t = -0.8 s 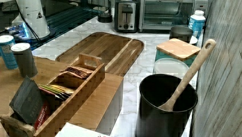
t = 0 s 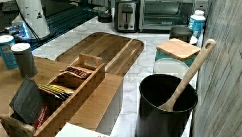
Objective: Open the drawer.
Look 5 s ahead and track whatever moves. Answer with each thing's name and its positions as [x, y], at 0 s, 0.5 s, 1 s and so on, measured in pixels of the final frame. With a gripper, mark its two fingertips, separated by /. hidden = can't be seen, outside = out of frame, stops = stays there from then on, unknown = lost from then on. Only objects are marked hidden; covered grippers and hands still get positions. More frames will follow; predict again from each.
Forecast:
black robot gripper: outside outside outside [87, 33]/[104, 25] [75, 46]/[94, 37] [76, 51]/[95, 44] [78, 57]/[96, 51] [77, 66]/[95, 60] [76, 70]/[94, 65] [76, 66]/[94, 61] [76, 63]/[94, 58]

